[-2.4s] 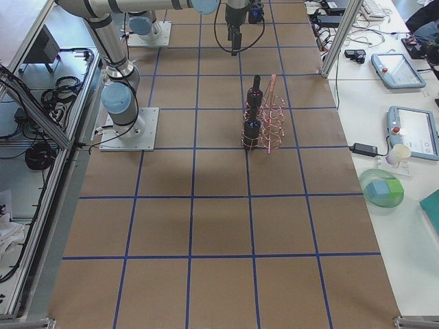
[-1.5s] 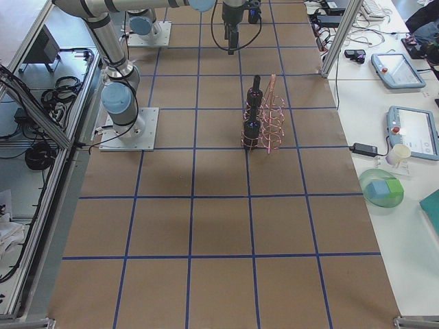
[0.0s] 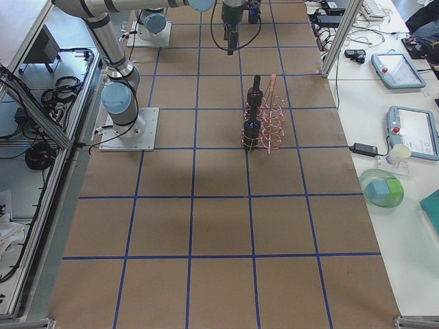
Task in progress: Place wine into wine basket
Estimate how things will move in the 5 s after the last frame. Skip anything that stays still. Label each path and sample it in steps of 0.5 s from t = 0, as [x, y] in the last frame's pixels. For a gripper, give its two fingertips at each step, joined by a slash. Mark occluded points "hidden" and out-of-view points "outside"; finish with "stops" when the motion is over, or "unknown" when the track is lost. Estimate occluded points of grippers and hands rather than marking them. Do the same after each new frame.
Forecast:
dark wine bottle: [254, 10] [254, 10] [254, 10] [254, 10] [254, 9] [254, 9] [250, 14] [245, 22] [240, 29] [233, 37] [226, 45]
robot's left gripper: outside outside outside outside outside outside outside outside [240, 4]/[242, 7] [228, 20]/[230, 23] [223, 27]/[226, 30]

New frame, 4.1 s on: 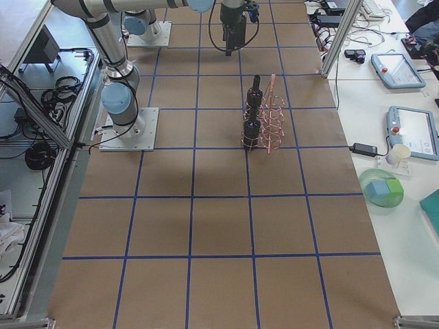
dark wine bottle: [239, 30] [232, 38] [225, 46] [220, 51] [217, 53] stops
robot's left gripper: [239, 6]/[241, 9] [227, 21]/[229, 24] [223, 27]/[226, 31] [219, 31]/[222, 34] [217, 32]/[220, 36] [216, 32]/[219, 36] [215, 33]/[218, 37] [215, 33]/[218, 37] [215, 33]/[218, 37] [215, 34]/[218, 37] [213, 31]/[220, 38]

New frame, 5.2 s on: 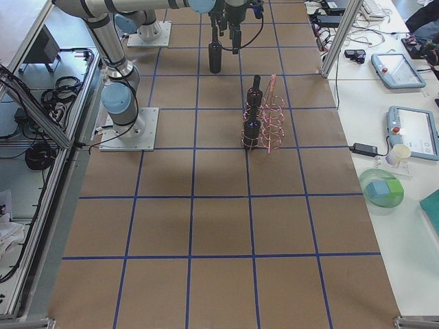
robot's left gripper: [214, 28]/[222, 36] [230, 9]/[236, 15] outside outside outside stops
robot's right gripper: [233, 40]/[235, 54] [233, 41]/[235, 54] [231, 38]/[234, 52] [228, 25]/[231, 38] [217, 18]/[220, 29] [211, 18]/[213, 29] [216, 22]/[218, 33] [214, 29]/[215, 39] [213, 30]/[215, 39] [214, 32]/[215, 39] [214, 34]/[215, 39]

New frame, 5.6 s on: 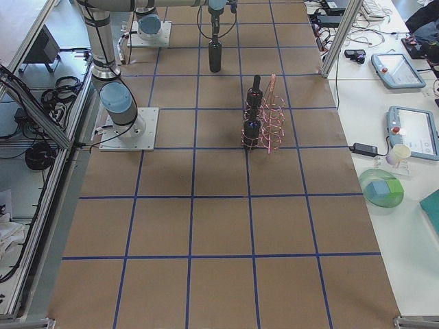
dark wine bottle: [215, 54] [219, 56] [222, 59] [225, 61] [230, 71] [237, 82] [248, 90] [254, 94] [257, 98] [257, 101] [257, 105]
robot's right gripper: [214, 35]/[215, 38] [219, 33]/[220, 37] [225, 31]/[226, 35] [224, 38]/[226, 42] [227, 46]/[229, 50] [234, 59]/[236, 64] [247, 65]/[249, 71] [255, 71]/[257, 77] [257, 76]/[259, 82] [257, 80]/[259, 85] [257, 83]/[260, 88]

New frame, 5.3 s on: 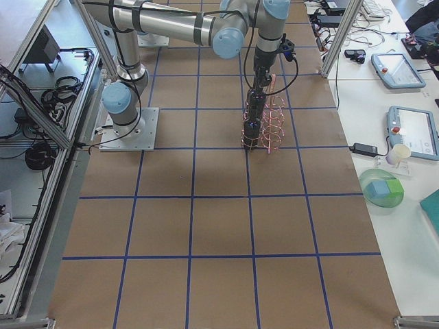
dark wine bottle: [257, 107] [256, 110] [256, 113] [256, 115] stops
robot's right gripper: [258, 84]/[260, 90] [257, 88]/[259, 93] [257, 91]/[259, 96] [258, 94]/[260, 100] [257, 97]/[259, 102] [255, 93]/[259, 103] [249, 67]/[255, 81] [241, 45]/[244, 58] [237, 41]/[240, 53] [238, 36]/[243, 49] [239, 36]/[243, 50]

